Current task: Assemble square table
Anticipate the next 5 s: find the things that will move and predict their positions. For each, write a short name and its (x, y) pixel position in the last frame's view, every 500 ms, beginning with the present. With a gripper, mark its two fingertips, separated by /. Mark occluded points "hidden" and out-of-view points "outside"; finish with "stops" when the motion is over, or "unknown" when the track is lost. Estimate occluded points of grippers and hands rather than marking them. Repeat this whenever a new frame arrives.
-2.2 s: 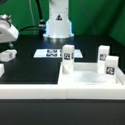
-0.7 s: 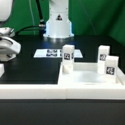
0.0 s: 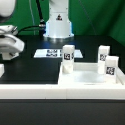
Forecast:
white table leg: (11, 54) (18, 50) (39, 44) (47, 46) (66, 47) (73, 50) (69, 53) (68, 54) (69, 58) (70, 61) (70, 64)
gripper: (7, 53)/(14, 53) (13, 50)/(20, 50) (32, 45)/(40, 45) (34, 44)/(43, 44) (67, 41)/(77, 41) (66, 45)/(76, 45) (65, 48)/(76, 48) (64, 45)/(76, 46) (64, 51)/(75, 51) (64, 57)/(74, 58) (65, 60)/(76, 60)

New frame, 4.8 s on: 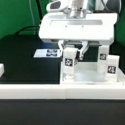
white table leg: (70, 63) (69, 64) (68, 65) (68, 65) (68, 65) (68, 65) (68, 65) (68, 65) (68, 65) (69, 65) (71, 67)
gripper: (66, 57)/(77, 58) (65, 60)/(76, 61) (60, 60)/(81, 61) (59, 60)/(82, 62) (47, 51)/(71, 52) (49, 46)/(73, 46) (50, 49)/(74, 49) (57, 57)/(79, 58) (61, 58)/(74, 59) (65, 58)/(71, 60) (73, 60)/(71, 62)

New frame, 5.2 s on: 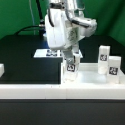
gripper: (75, 60)/(72, 63) (75, 56)/(83, 62) (63, 59)/(84, 63) (65, 62)/(79, 65) (69, 62)/(75, 65) (74, 63)/(72, 66) (71, 61)/(79, 66) (64, 61)/(84, 65) (64, 62)/(80, 63) (66, 62)/(73, 64) (71, 62)/(70, 65)

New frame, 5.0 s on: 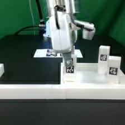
gripper: (71, 62)/(70, 65) (67, 61)/(75, 66) (62, 62)/(79, 65) (58, 63)/(79, 64) (63, 63)/(71, 64) (67, 62)/(68, 65) (70, 62)/(65, 66) (69, 62)/(76, 68) (62, 63)/(80, 68) (59, 65)/(79, 68) (65, 65)/(73, 68)

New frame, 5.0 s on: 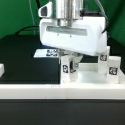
gripper: (65, 65)/(73, 68) (69, 66)/(70, 69) (75, 67)/(70, 70) (72, 64)/(77, 69) (64, 64)/(82, 68) (63, 64)/(83, 67) (66, 65)/(73, 67) (71, 64)/(70, 67) (72, 64)/(68, 68) (76, 61)/(69, 67) (83, 43)/(76, 47)

